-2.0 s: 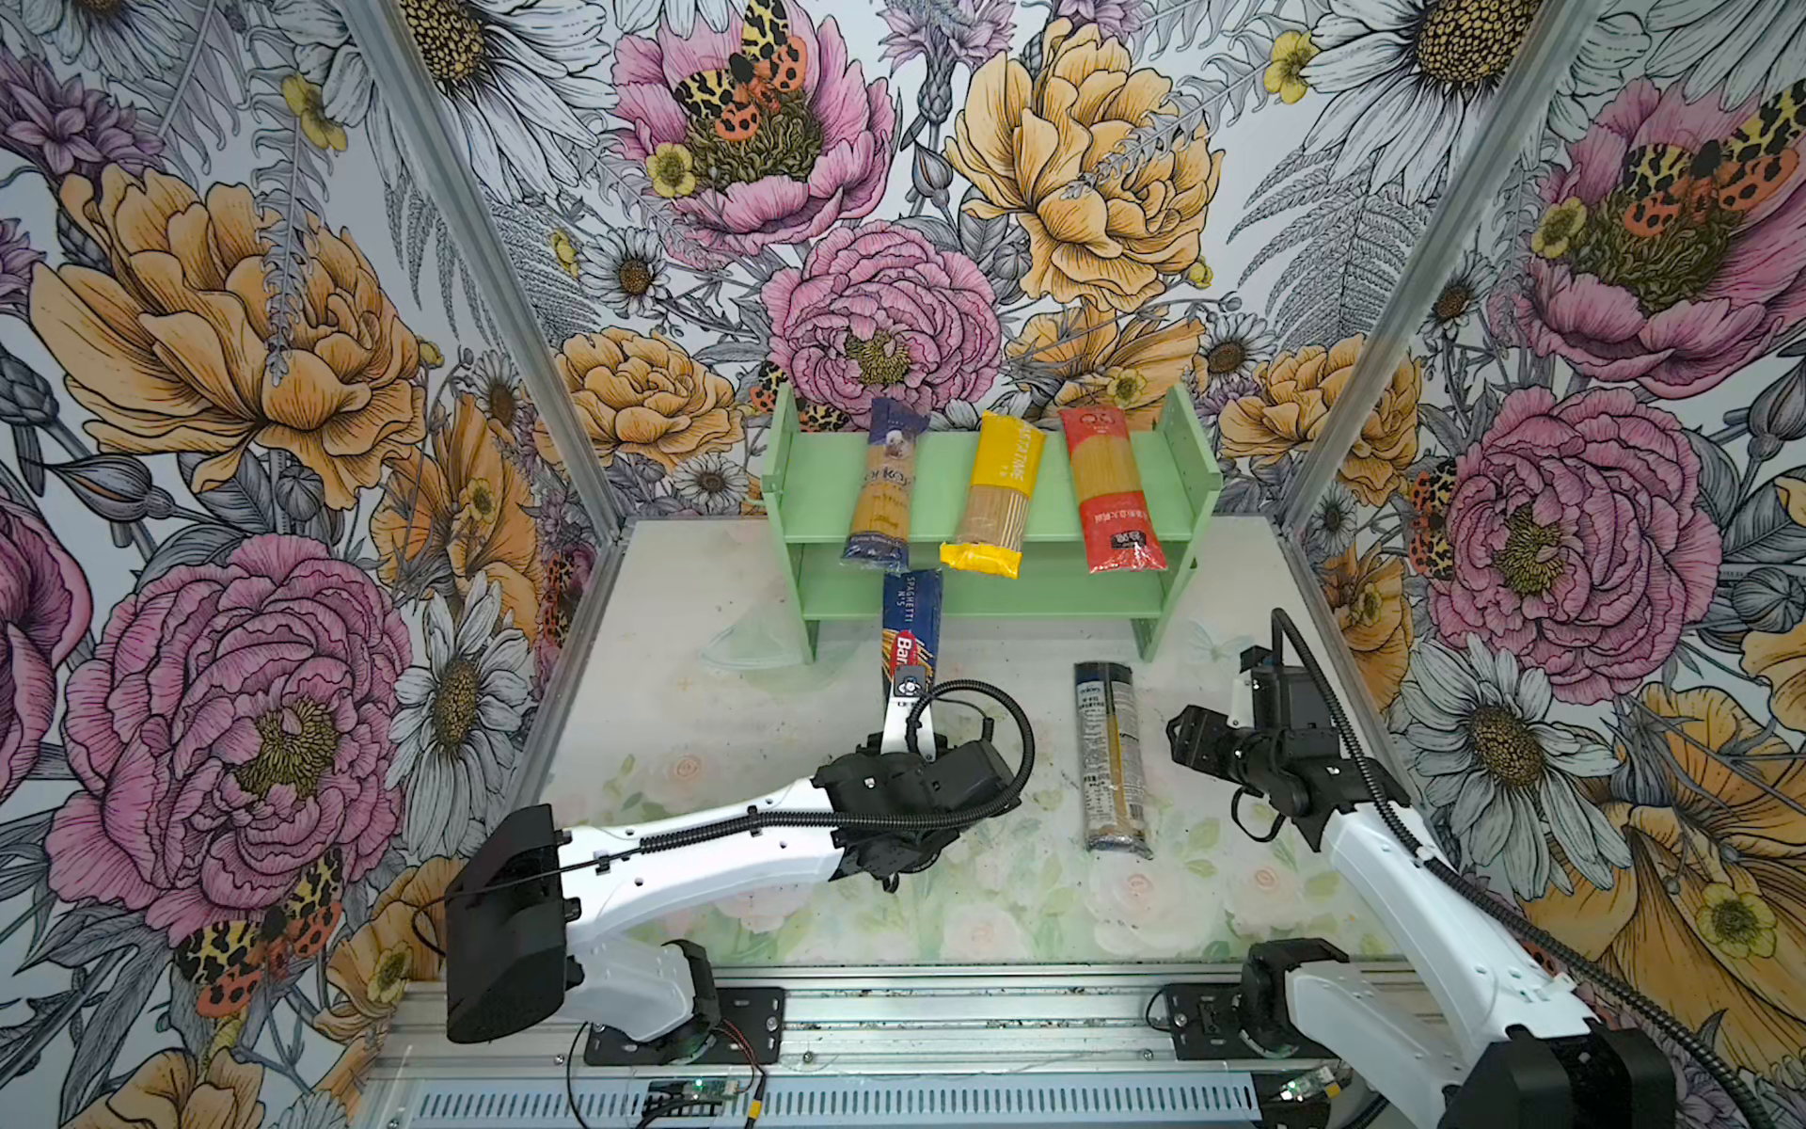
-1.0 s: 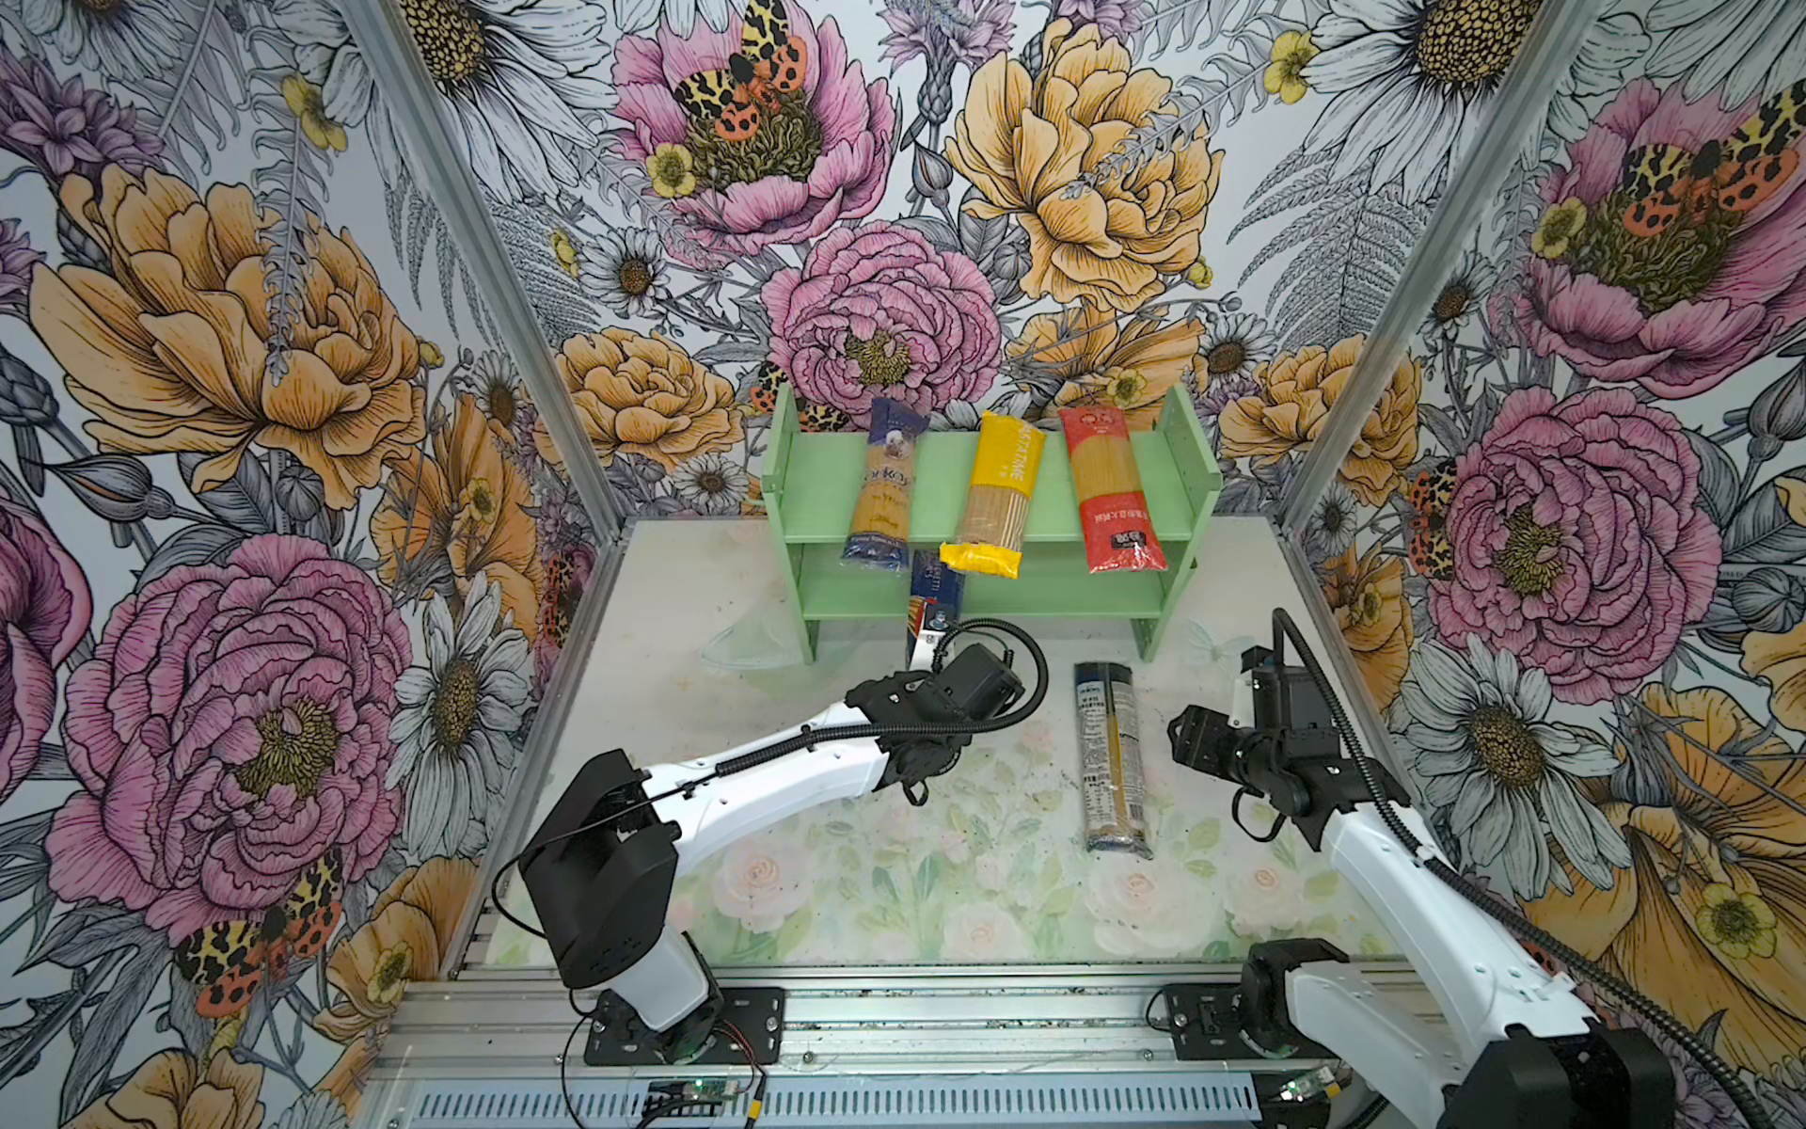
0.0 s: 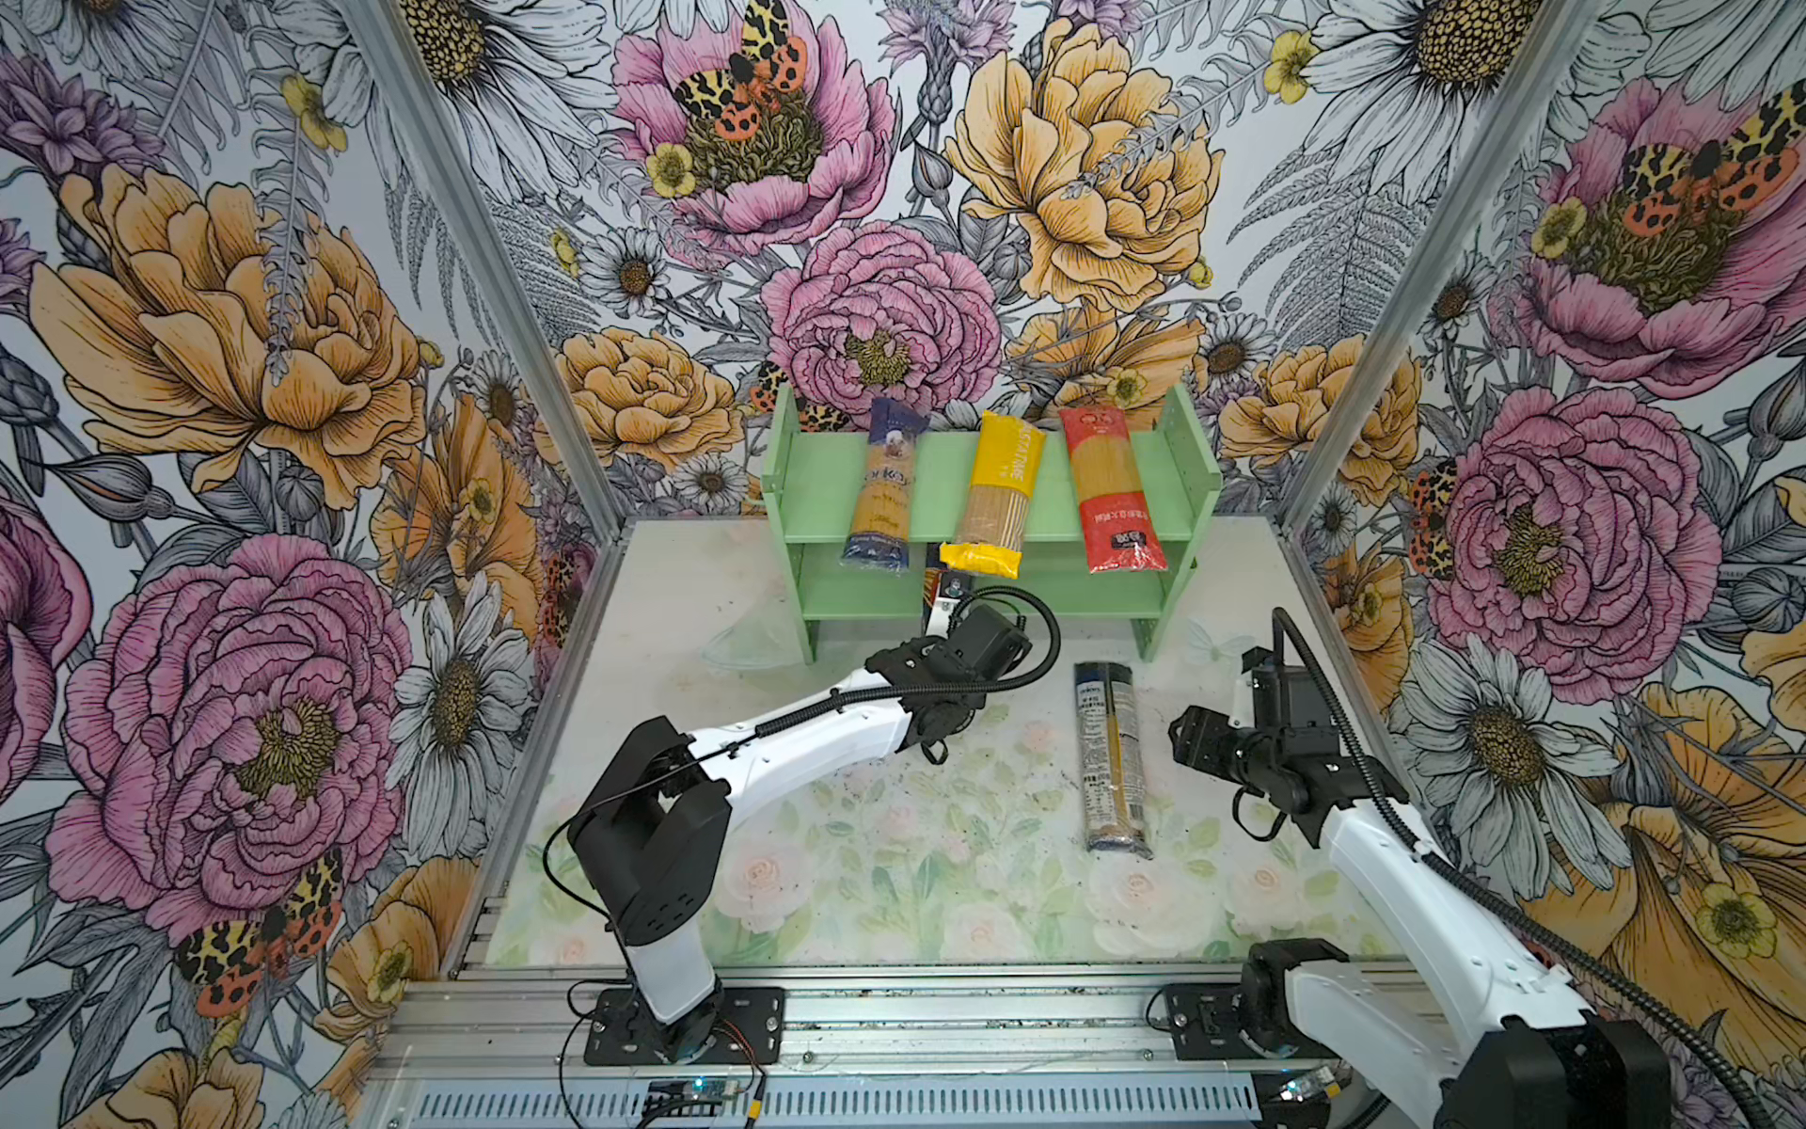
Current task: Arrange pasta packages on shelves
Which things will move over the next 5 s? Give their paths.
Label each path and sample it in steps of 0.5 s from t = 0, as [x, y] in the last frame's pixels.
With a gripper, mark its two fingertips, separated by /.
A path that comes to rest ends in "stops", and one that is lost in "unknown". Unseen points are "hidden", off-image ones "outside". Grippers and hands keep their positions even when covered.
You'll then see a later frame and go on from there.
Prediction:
dark blue Barilla pasta package: [948, 567] [951, 565] [951, 564] [951, 565] [948, 568] [945, 585] [943, 601] stops
robot's left gripper: [928, 652]/[955, 655] [928, 647]/[956, 650] [927, 641]/[960, 644] [923, 633]/[964, 636] [926, 623]/[959, 624] [913, 639]/[954, 640] [916, 704]/[950, 705] [883, 746]/[934, 743] [842, 764]/[920, 757] [827, 773]/[905, 765] [817, 773]/[895, 763]
robot's right gripper: [1173, 728]/[1222, 744] [1173, 730]/[1221, 746] [1172, 730]/[1221, 746] [1171, 730]/[1222, 747] [1171, 731]/[1221, 747] [1169, 732]/[1221, 749] [1168, 732]/[1219, 749] [1137, 744]/[1196, 762] [1102, 772]/[1170, 786] [1087, 796]/[1157, 801] [1090, 791]/[1134, 792]

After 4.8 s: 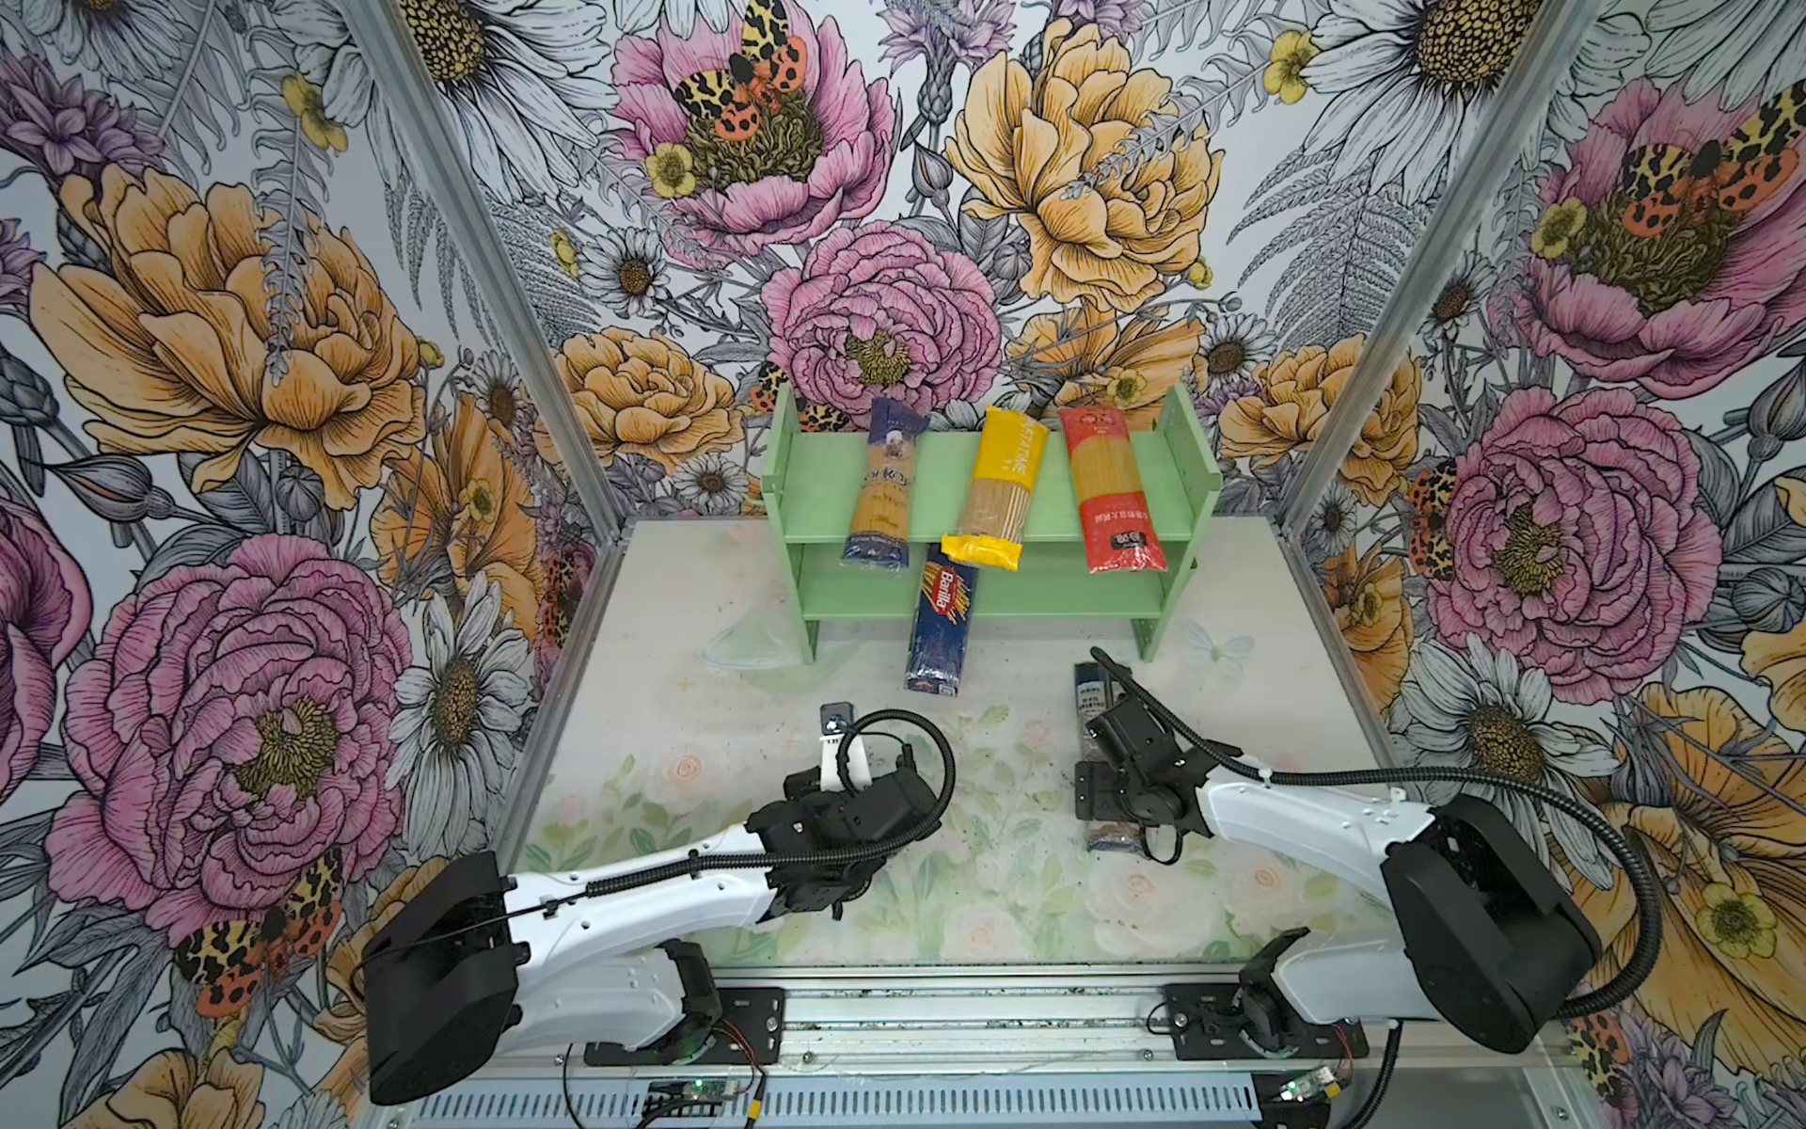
clear spaghetti package with dark ends: [1109, 756] [1109, 739] [1107, 732] [1095, 719] [1078, 674] [1076, 629] [1080, 602] stops
robot's right gripper: [1084, 792]/[1148, 795] [1102, 777]/[1118, 778] [1104, 771]/[1123, 770] [1092, 759]/[1111, 758] [1080, 707]/[1099, 706] [1091, 652]/[1111, 654] [1079, 626]/[1098, 628] [1077, 636]/[1096, 638] [1074, 637]/[1092, 638] [1073, 633]/[1091, 633] [1071, 618]/[1089, 619]

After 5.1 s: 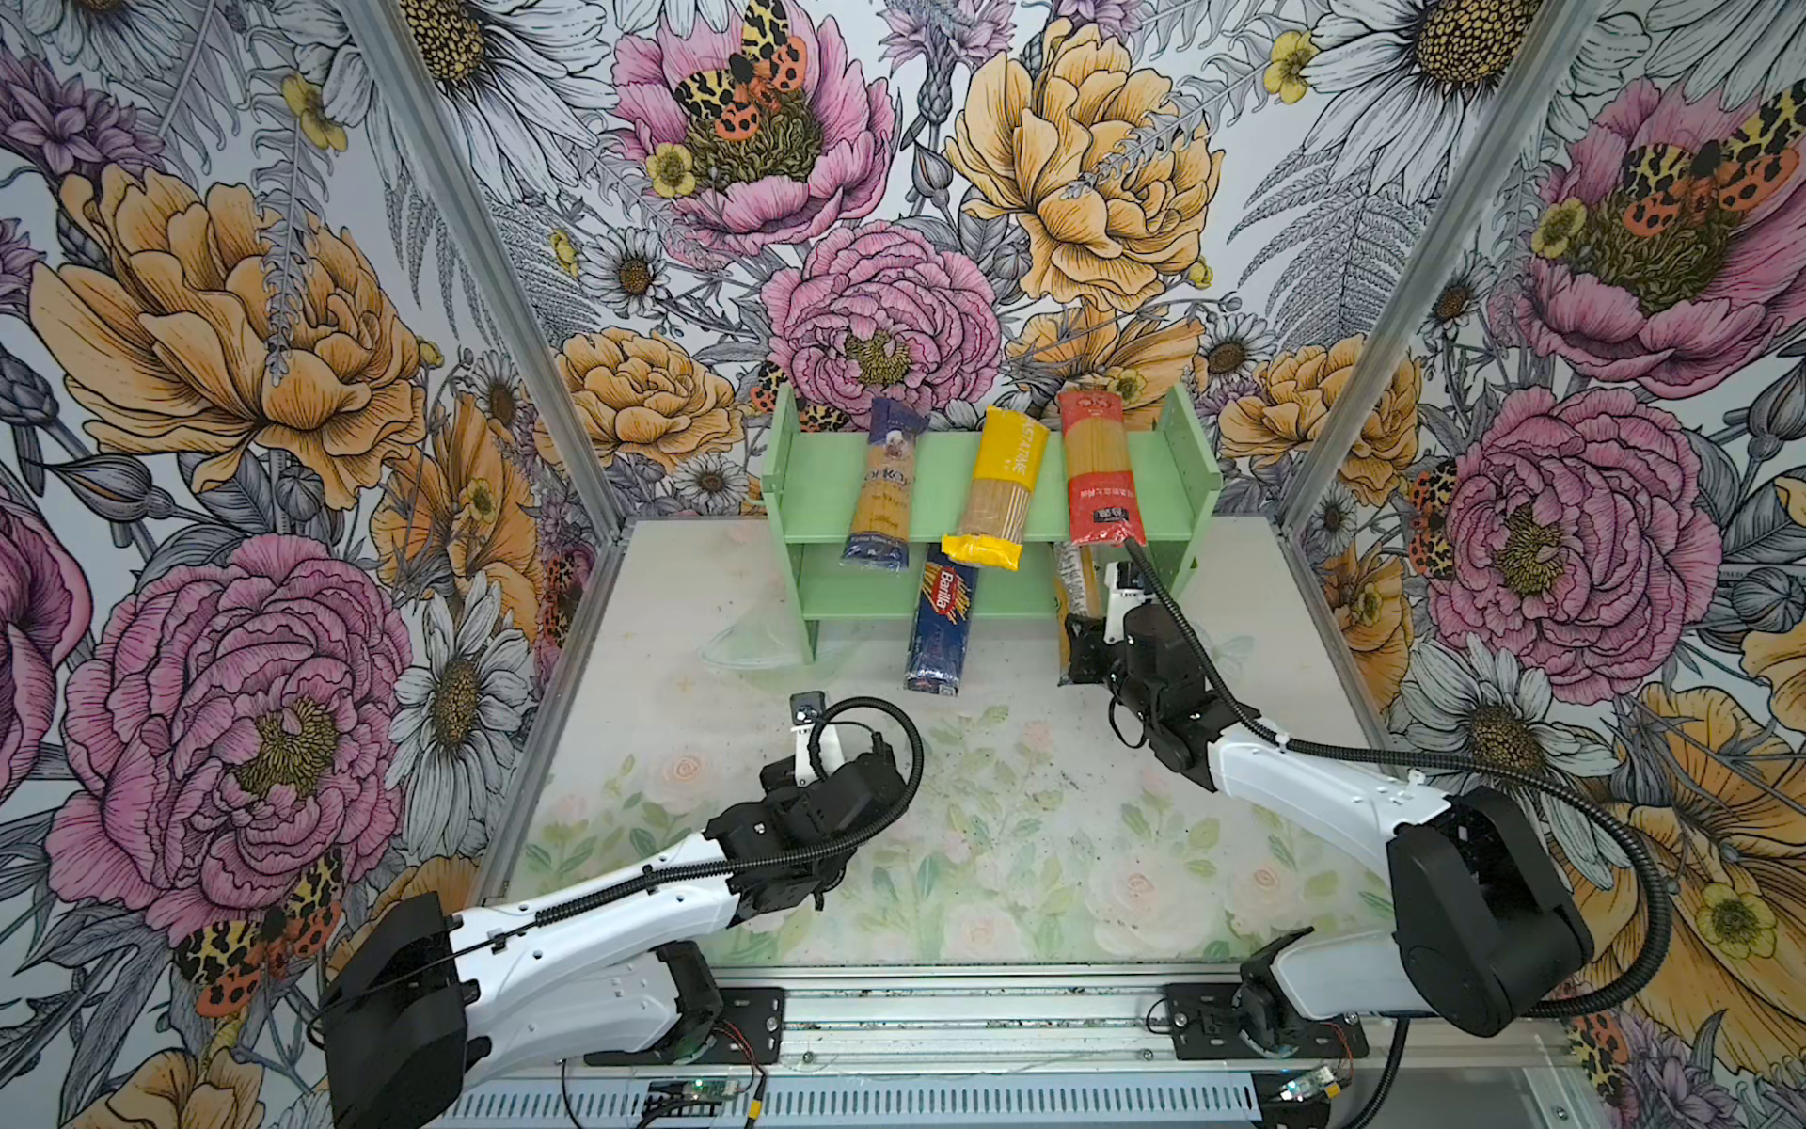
robot's right gripper: [1071, 618]/[1089, 618] [1066, 608]/[1084, 609] [1063, 604]/[1082, 606] [1057, 589]/[1087, 592] [1067, 569]/[1106, 573] [1069, 658]/[1100, 653] [1008, 746]/[1028, 738] [945, 743]/[951, 740] [927, 718]/[928, 717] [930, 689]/[931, 689] [941, 658]/[943, 658]

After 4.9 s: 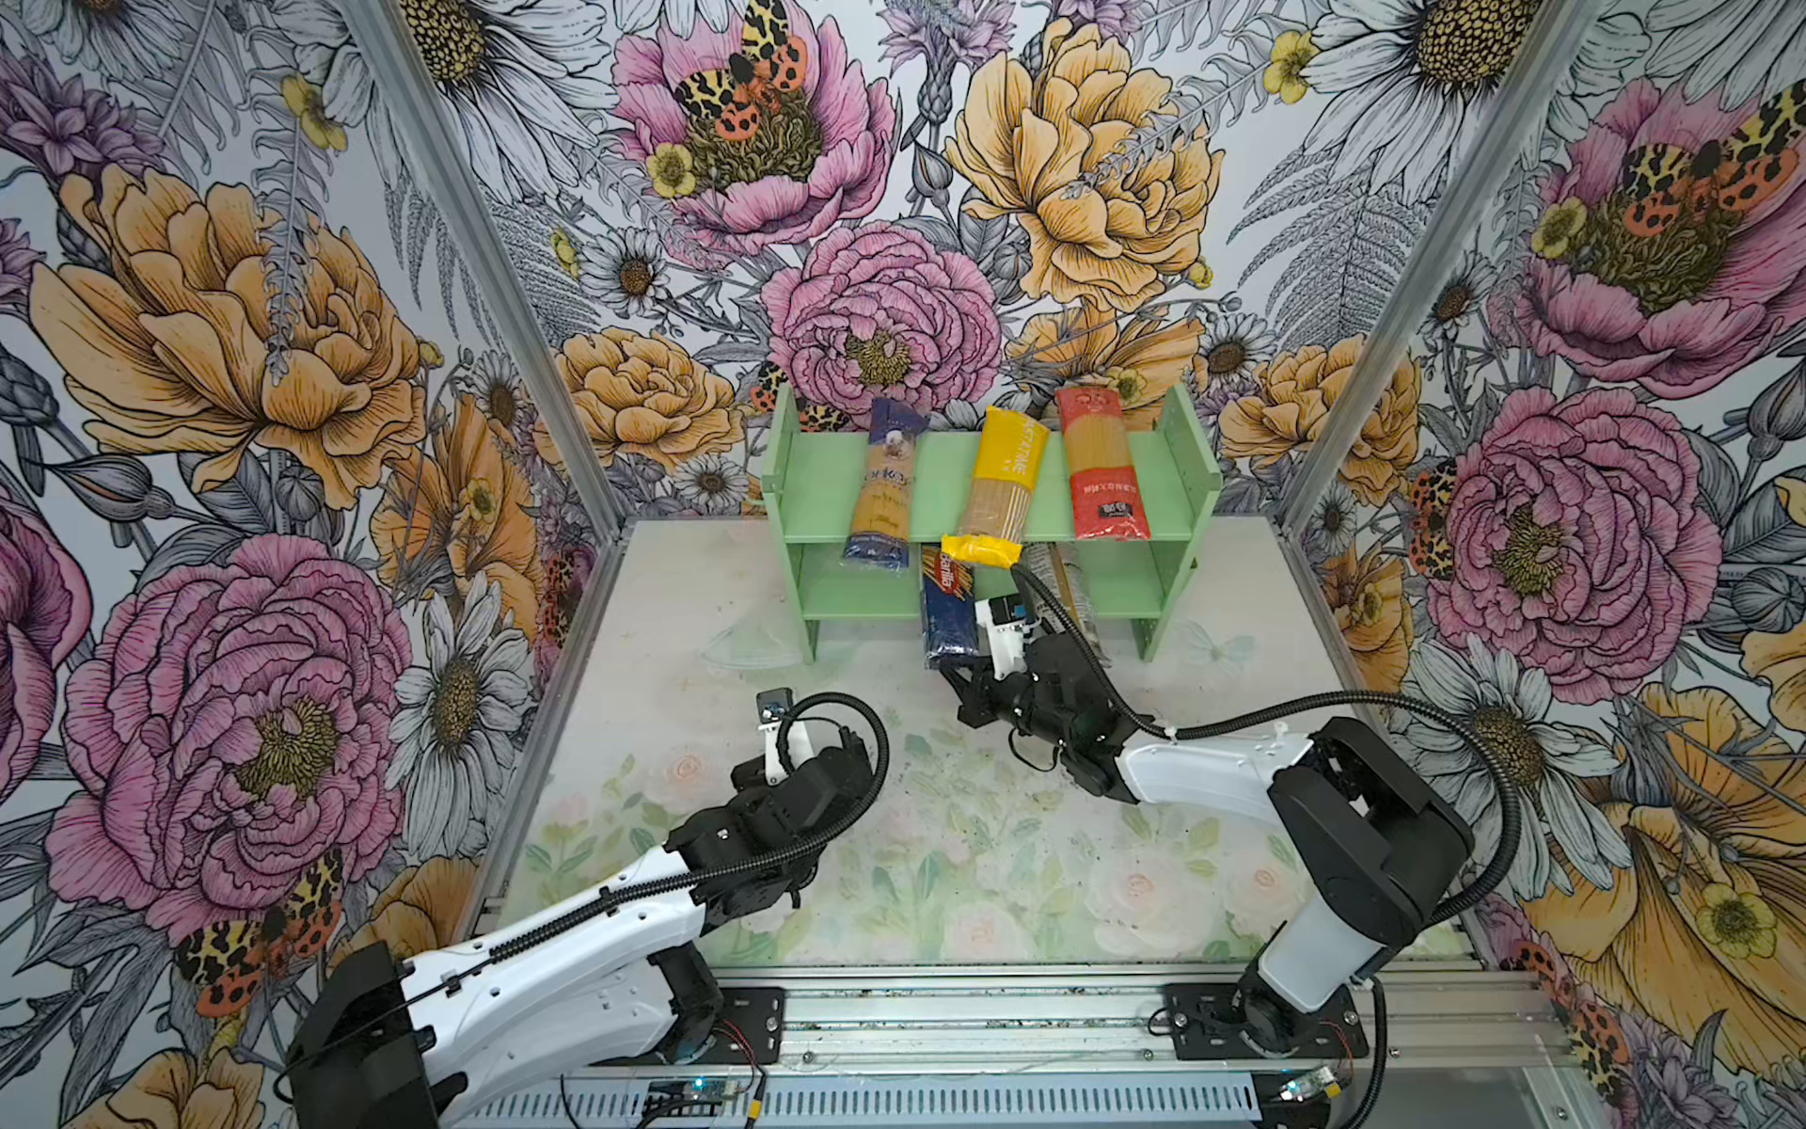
robot's left gripper: [776, 756]/[854, 739] [776, 756]/[854, 739] [775, 754]/[853, 738] [781, 746]/[860, 733] [776, 725]/[856, 713] [741, 693]/[822, 677] [702, 654]/[782, 637] [659, 669]/[735, 650] [654, 669]/[726, 651] [681, 654]/[751, 647] [681, 653]/[750, 647]
robot's right gripper: [944, 662]/[945, 662] [940, 666]/[944, 665] [1013, 712]/[1022, 709] [1075, 720]/[1086, 720] [1116, 693]/[1136, 696] [1155, 680]/[1196, 691] [1172, 647]/[1221, 652] [1186, 660]/[1232, 664] stops

